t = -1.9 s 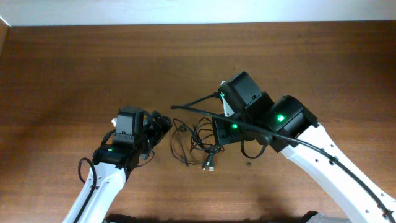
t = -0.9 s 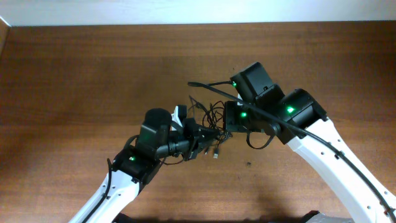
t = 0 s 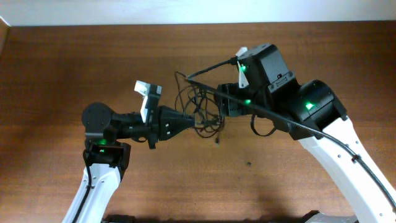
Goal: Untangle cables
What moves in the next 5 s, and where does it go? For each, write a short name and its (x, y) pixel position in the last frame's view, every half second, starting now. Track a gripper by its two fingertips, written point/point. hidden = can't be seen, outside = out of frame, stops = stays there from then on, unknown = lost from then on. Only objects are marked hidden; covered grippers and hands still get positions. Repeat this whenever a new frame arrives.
long black cable with silver plug: (199, 108) (215, 114) (206, 91) (201, 88) (205, 103) (206, 111) (195, 122) (186, 128) (185, 128) (188, 137) (195, 144)
thick dark USB cable: (198, 108) (214, 114) (215, 95) (208, 92) (205, 105) (204, 110) (190, 116) (179, 119) (180, 120) (185, 130) (193, 140)
thin black cable with small plugs: (204, 110) (220, 111) (208, 88) (202, 86) (207, 102) (211, 113) (206, 123) (203, 125) (207, 121) (206, 128) (201, 137)
robot's left gripper: (193, 121)/(193, 121) (205, 131)/(205, 131) (169, 99)/(169, 99) (197, 114)/(197, 114) (191, 92)/(191, 92) (192, 93)/(192, 93) (179, 128)/(179, 127) (164, 148)/(168, 128) (166, 143)/(167, 136) (181, 136)/(181, 136) (174, 131)/(175, 131)
robot's right gripper: (216, 98)/(240, 95) (207, 104)/(210, 104) (294, 100)/(294, 100) (248, 99)/(261, 101) (220, 104)/(232, 95) (221, 108)/(221, 108) (212, 113)/(228, 107) (201, 126)/(216, 128) (191, 134)/(197, 136) (198, 143)/(199, 143) (215, 142)/(215, 142)

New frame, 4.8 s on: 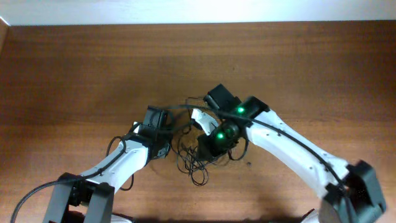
long black cable with silver plug: (192, 152) (201, 132) (208, 121) (189, 116) (218, 113) (227, 114) (224, 111) (217, 109) (218, 114) (217, 113) (194, 116)
thick dark USB cable: (189, 146) (199, 131) (207, 123) (191, 116) (217, 108) (220, 110) (224, 111) (216, 109) (213, 111) (212, 111) (198, 116)
thin black cable with small plugs: (199, 146) (203, 125) (209, 115) (187, 113) (235, 115) (237, 115) (225, 109) (225, 109) (234, 116) (234, 116) (201, 115)
robot's left gripper: (167, 138)/(168, 137) (174, 134)/(188, 125) (209, 134)/(209, 134) (184, 111)/(184, 111) (189, 101)/(189, 101) (211, 140)/(223, 121) (224, 106)/(224, 105) (210, 107)/(210, 107) (185, 111)/(187, 109) (231, 129)/(238, 122) (210, 111)/(210, 111)
robot's right gripper: (198, 159)/(199, 159) (217, 124)/(217, 124) (240, 129)/(240, 129) (217, 123)/(231, 121) (269, 118)/(269, 118) (261, 117)/(262, 117) (284, 136)/(284, 136) (234, 124)/(256, 123) (266, 116)/(284, 120) (299, 137)/(330, 145) (283, 139)/(315, 147)

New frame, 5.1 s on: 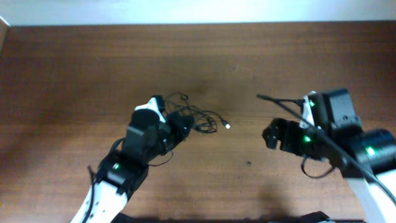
long black cable with silver plug: (189, 116) (178, 122) (176, 120) (217, 115) (217, 116) (212, 116) (192, 114) (174, 113) (165, 116) (158, 118) (165, 123)
thick dark USB cable: (195, 118) (179, 122) (176, 117) (201, 127) (203, 129) (202, 131) (190, 129) (178, 127) (162, 125) (150, 124) (158, 130)
thin black cable with small plugs: (193, 115) (183, 122) (189, 125) (240, 116) (237, 114) (230, 116) (204, 109) (180, 105) (170, 109) (162, 112) (171, 120)
robot's left gripper: (196, 118)/(196, 118) (177, 96)/(177, 96) (149, 77)/(148, 76) (168, 99)/(179, 83) (209, 123)/(215, 112) (213, 100)/(213, 100) (185, 77)/(185, 77) (172, 73)/(172, 73) (93, 78)/(93, 78) (141, 84)/(141, 84) (145, 100)/(142, 85)
robot's right gripper: (267, 135)/(297, 143) (211, 107)/(231, 119) (199, 136)/(199, 137) (253, 109)/(253, 109) (250, 111)/(250, 111) (255, 118)/(261, 119) (196, 108)/(210, 106) (195, 106)/(197, 105) (229, 111)/(244, 111) (198, 130)/(201, 122) (176, 141)/(176, 141)

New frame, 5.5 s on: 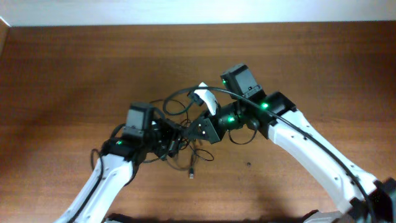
long black cable with silver plug: (181, 135) (195, 134) (200, 141) (196, 138) (189, 132) (182, 126) (176, 123) (170, 123) (167, 123) (173, 122) (176, 119)
thick dark USB cable: (176, 144) (197, 145) (194, 142) (189, 138) (182, 133) (176, 128) (172, 128) (170, 128) (168, 129) (172, 130) (174, 130)
thin black cable with small plugs: (192, 136) (208, 130) (228, 147) (230, 147) (226, 141) (221, 135) (221, 133) (223, 132) stops
robot's left gripper: (180, 143)/(185, 131) (197, 148)/(201, 141) (188, 150)/(193, 142) (185, 150)/(195, 137) (173, 116)/(182, 104) (168, 118)/(168, 118) (161, 141)/(178, 122) (203, 114)/(215, 105) (189, 112)/(201, 104) (188, 106)/(188, 106) (193, 123)/(200, 119)
robot's right gripper: (185, 135)/(185, 135) (226, 70)/(226, 70) (262, 122)/(286, 123) (240, 151)/(240, 152) (240, 119)/(241, 119) (232, 126)/(258, 126) (229, 131)/(254, 132) (240, 144)/(265, 146) (250, 139)/(276, 140) stops

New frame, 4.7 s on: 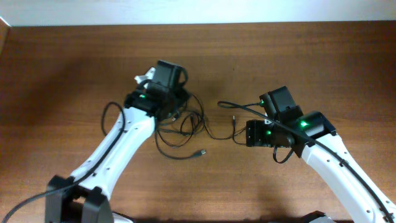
long black cable with silver plug: (178, 121) (175, 117) (171, 113) (176, 110) (183, 113) (158, 127) (155, 127) (158, 119) (161, 115) (156, 118) (152, 120)
thick dark USB cable: (174, 131) (173, 130) (171, 128) (174, 127) (186, 129) (232, 125) (238, 133) (238, 133) (222, 111) (140, 94) (125, 102)
thin black cable with small plugs: (224, 130) (224, 129) (224, 127) (209, 123) (212, 124) (275, 138) (271, 130) (269, 128) (269, 127) (264, 127) (277, 114)
robot's left gripper: (174, 103)/(185, 92) (195, 119)/(201, 118) (195, 116)/(195, 116) (184, 98)/(184, 98) (154, 90)/(154, 90) (71, 115)/(71, 115) (110, 95)/(125, 81) (215, 111)/(231, 134) (257, 137)/(257, 137) (82, 104)/(82, 104) (103, 111)/(104, 110)
robot's right gripper: (248, 136)/(275, 136) (249, 142)/(275, 143) (249, 142)/(275, 143) (210, 141)/(230, 142) (229, 148)/(229, 148) (308, 129)/(308, 129) (276, 124)/(276, 124) (275, 126)/(275, 126) (275, 128)/(275, 128) (284, 132)/(284, 132) (280, 104)/(280, 104)

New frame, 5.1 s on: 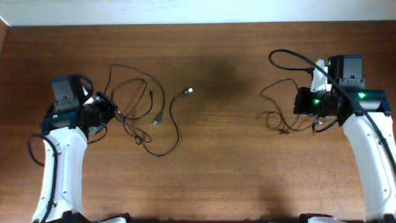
thick dark USB cable: (129, 102) (127, 118) stops
thin black cable with small plugs: (282, 110) (269, 111) (303, 104) (324, 100) (310, 100) (310, 98) (307, 96) (302, 95) (297, 93) (321, 101) (350, 110)
robot's left gripper: (112, 109)/(112, 109) (107, 119)/(128, 98) stops
robot's right gripper: (296, 104)/(296, 104) (279, 112)/(306, 118) (290, 115)/(290, 115) (351, 91)/(352, 91) (307, 103)/(335, 115) (304, 86)/(307, 111) (297, 81)/(308, 104) (301, 96)/(301, 96) (300, 97)/(314, 107) (319, 119)/(319, 119) (356, 123)/(356, 124)

